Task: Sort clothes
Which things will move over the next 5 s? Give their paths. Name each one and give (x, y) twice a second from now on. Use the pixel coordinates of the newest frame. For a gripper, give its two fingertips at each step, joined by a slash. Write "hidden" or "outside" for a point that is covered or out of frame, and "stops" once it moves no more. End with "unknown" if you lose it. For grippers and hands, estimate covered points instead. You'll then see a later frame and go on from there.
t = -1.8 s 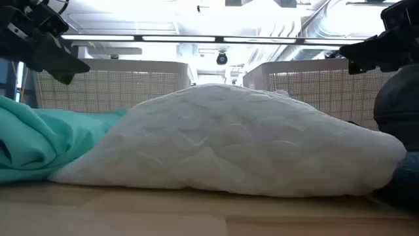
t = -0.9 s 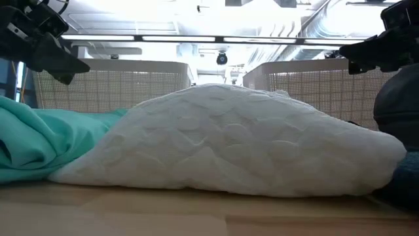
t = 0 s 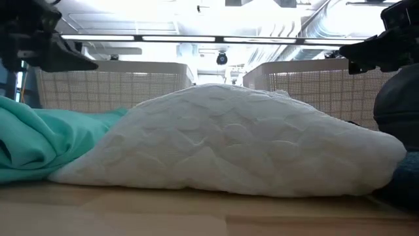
mint green garment: (49, 141) (49, 141) (49, 141) (49, 141) (50, 140) (53, 138) (56, 135) (61, 132) (71, 100) (145, 8) (130, 60)
white lace garment: (230, 146) (230, 146) (230, 146) (230, 146) (231, 146) (233, 146) (235, 146) (240, 146) stops
robot's left gripper: (99, 66)/(99, 66) (99, 18)/(98, 17) outside outside outside (113, 60)/(114, 60) (56, 124)/(87, 120) (77, 172)/(108, 166) (116, 90)/(119, 88) outside (130, 58)/(133, 58)

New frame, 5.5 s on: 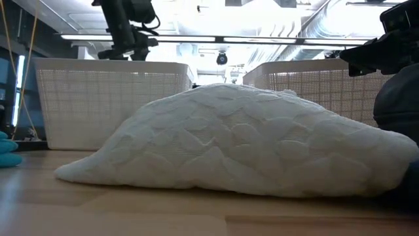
mint green garment: (115, 113) (128, 128) stops
robot's left gripper: (131, 79)/(142, 77) (149, 37)/(158, 28) (172, 2)/outside outside outside outside (171, 1)/outside (171, 2)/outside (171, 3)/outside (171, 2)/outside outside
robot's right gripper: (340, 53)/(340, 53) (340, 53)/(340, 53) (339, 54)/(339, 54) (347, 18)/(347, 18) outside (324, 1)/(324, 1) (307, 30)/(307, 30) (327, 86)/(327, 96) (330, 129)/(332, 134) (324, 169)/(329, 167) (330, 97)/(330, 97)

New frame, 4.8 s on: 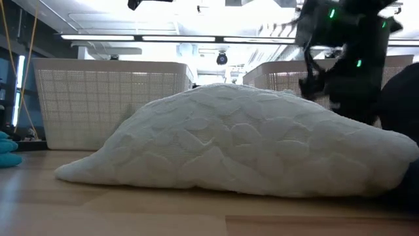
white lace garment: (240, 146) (240, 146) (240, 146) (240, 146) (240, 146) (240, 146) (240, 146) (240, 146) (241, 147) (250, 143) (258, 121)
black garment with white tag: (347, 131) (321, 69) (302, 33) (312, 49) (314, 98) (313, 124) (313, 128) (313, 128) (313, 128) (313, 128) hidden
robot's right gripper: (338, 150)/(339, 150) (297, 14)/(297, 15) outside (302, 32)/(303, 32) (309, 75)/(316, 74) (293, 38)/(302, 43) outside outside (205, 31)/(215, 65) (230, 169)/(235, 168) (245, 60)/(246, 61)

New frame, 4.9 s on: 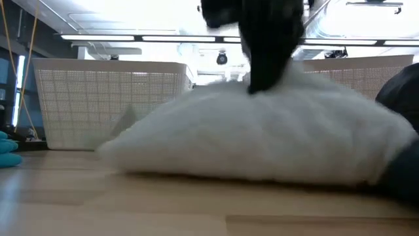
white lace garment: (263, 131) (240, 80) (241, 56) (251, 55) (236, 48) (183, 37) (134, 41) (110, 77) (106, 111) (106, 121) (106, 123)
robot's left gripper: outside outside outside outside outside outside outside (125, 57)/(128, 57) (124, 52)/(134, 51) (120, 51)/(130, 49) (138, 49)/(145, 36)
robot's right gripper: (245, 90)/(246, 91) outside outside outside outside outside outside outside outside outside (189, 55)/(205, 61)

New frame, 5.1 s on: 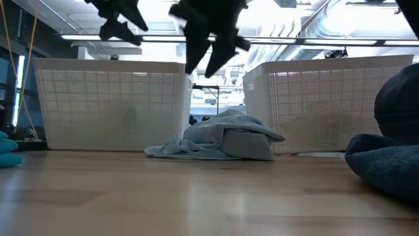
light gray garment: (221, 139) (220, 143) (223, 119) (219, 77) (210, 60) (206, 68) (189, 45) (153, 35) (105, 84) (105, 102) (105, 104)
robot's left gripper: (140, 44)/(146, 31) (142, 39)/(147, 25) (143, 33)/(147, 17) outside outside (216, 4)/outside outside outside (127, 77)/(129, 78) (131, 83)/(139, 82) (136, 96)/(145, 94)
robot's right gripper: (188, 67)/(205, 73) (203, 139)/(219, 138) (218, 133)/(219, 133) outside outside outside outside outside outside outside outside

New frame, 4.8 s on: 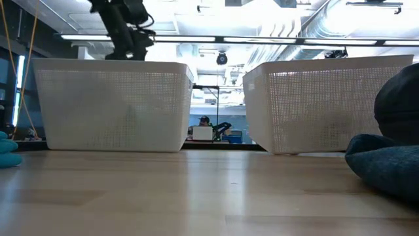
charcoal garment: (405, 106) (405, 106) (405, 106) (405, 106) (403, 108) (392, 94) (325, 54) (278, 31) (318, 79) (340, 105) (342, 105)
blue denim garment: (393, 167) (393, 167) (393, 167) (393, 167) (392, 167) (378, 170) stops
white mesh basket: (327, 105) (327, 105) (327, 105) (327, 105) (327, 105) (327, 105) (327, 105) (327, 105) (327, 104) (335, 102) (335, 102)
robot's left gripper: (136, 79)/(144, 77) (139, 105)/(147, 102) (144, 43)/(151, 34) (146, 20)/(152, 8) (155, 25)/(161, 13) (160, 22)/(165, 9) (164, 17)/(168, 3) (165, 8)/outside (164, 4)/outside outside outside
robot's right gripper: outside outside outside outside outside outside outside outside (313, 68)/(313, 68) (313, 109)/(318, 110) (295, 48)/(308, 53)

